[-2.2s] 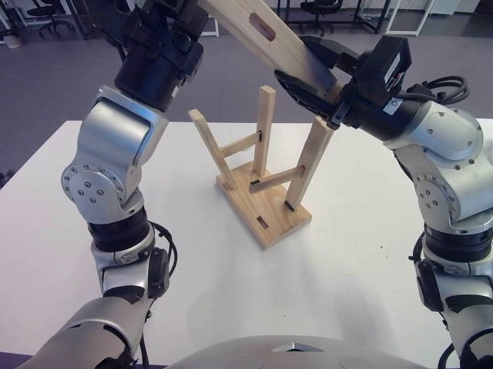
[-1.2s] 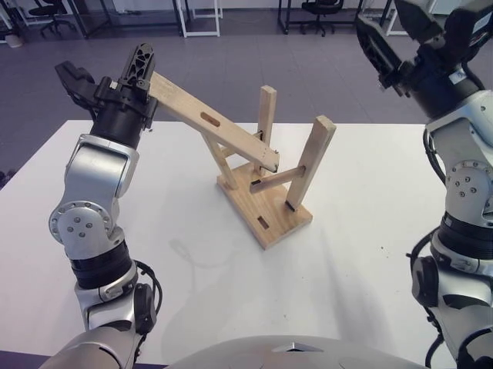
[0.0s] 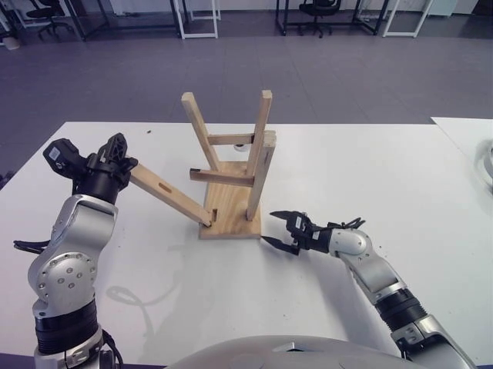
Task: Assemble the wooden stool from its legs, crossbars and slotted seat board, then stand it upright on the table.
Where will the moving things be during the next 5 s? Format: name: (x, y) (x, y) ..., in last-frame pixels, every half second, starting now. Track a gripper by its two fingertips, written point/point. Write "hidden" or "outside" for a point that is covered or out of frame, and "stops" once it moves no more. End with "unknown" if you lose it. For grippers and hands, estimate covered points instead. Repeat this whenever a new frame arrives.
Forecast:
wooden stool frame: (231, 174) (230, 175) (227, 178) (213, 180) (212, 180) (214, 179) (222, 179) (243, 180) (253, 172) (255, 172) (260, 173)
slotted wooden leg: (165, 189) (169, 183) (175, 184) (165, 189) (165, 189) (168, 188) (174, 188) (200, 189) (215, 181) (217, 182) (225, 184)
left gripper: (112, 138)/(121, 134) (128, 130)/(142, 123) (144, 131)/(158, 126) (135, 135)/(149, 132) (137, 136)/(151, 133) (141, 135)/(155, 132) (153, 135)/(166, 133) (179, 141)/(201, 140) (174, 122)/(211, 121) (163, 72)/(201, 75) (166, 96)/(203, 102)
right gripper: (261, 236)/(270, 214) (273, 228)/(283, 207) (282, 214)/(295, 194) (290, 108)/(313, 91) (241, 119)/(258, 100) (179, 160)/(184, 138) (194, 215)/(197, 183) (203, 205)/(208, 174) (228, 158)/(237, 124) (241, 169)/(244, 137) (234, 157)/(246, 126)

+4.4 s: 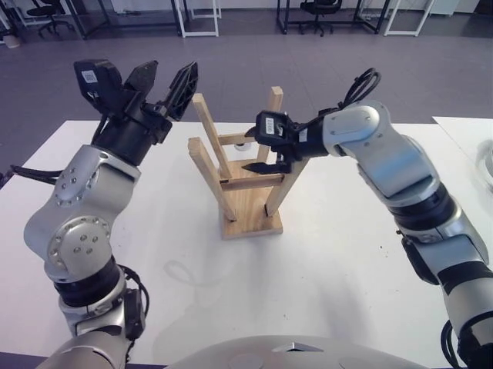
wooden stool frame: (253, 171) (260, 174) (259, 173) (258, 175) (257, 174) (249, 175) (230, 198) (238, 210) (255, 206) (261, 205) (263, 207)
slotted wooden leg: (213, 181) (226, 184) (224, 185) (224, 187) (223, 186) (210, 183) (184, 193) (183, 196) (207, 175) (219, 167) (223, 182)
left gripper: (156, 62)/(196, 62) (175, 100)/(210, 107) (152, 85)/(192, 91) (197, 96)/(231, 112) (198, 91)/(232, 110) (167, 107)/(200, 119) (141, 195)/(166, 207) (166, 232)/(181, 259) (171, 213)/(191, 233) (175, 222)/(197, 240) (175, 226)/(196, 249)
right gripper: (241, 167)/(244, 135) (236, 166)/(245, 135) (240, 131)/(261, 102) (294, 119)/(316, 104) (292, 113)/(313, 98) (291, 117)/(307, 109) (251, 209)/(259, 191) (292, 218)/(302, 202) (308, 210)/(319, 193) (318, 236)/(331, 219) (323, 247)/(336, 229)

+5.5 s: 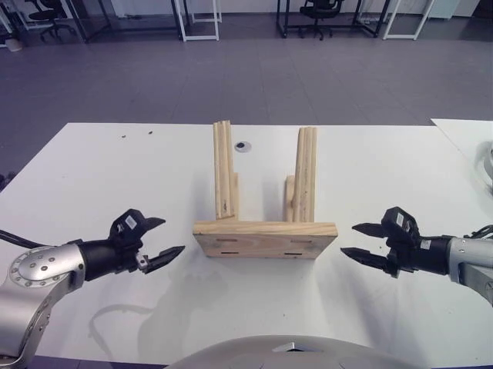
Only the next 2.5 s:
wooden stool frame: (265, 210) (265, 210) (265, 204) (264, 131) (260, 209) (265, 218)
slotted wooden leg: (230, 208) (230, 208) (230, 204) (214, 175) (193, 261) (212, 259)
left gripper: (166, 221)/(185, 247) (202, 221)/(212, 254) (205, 223)/(212, 241) (182, 115)/(186, 113) (167, 165)/(174, 155) (189, 191)/(200, 175)
right gripper: (340, 249)/(352, 227) (315, 253)/(324, 223) (312, 243)/(320, 224) (348, 118)/(350, 121) (354, 166)/(360, 176) (344, 174)/(350, 204)

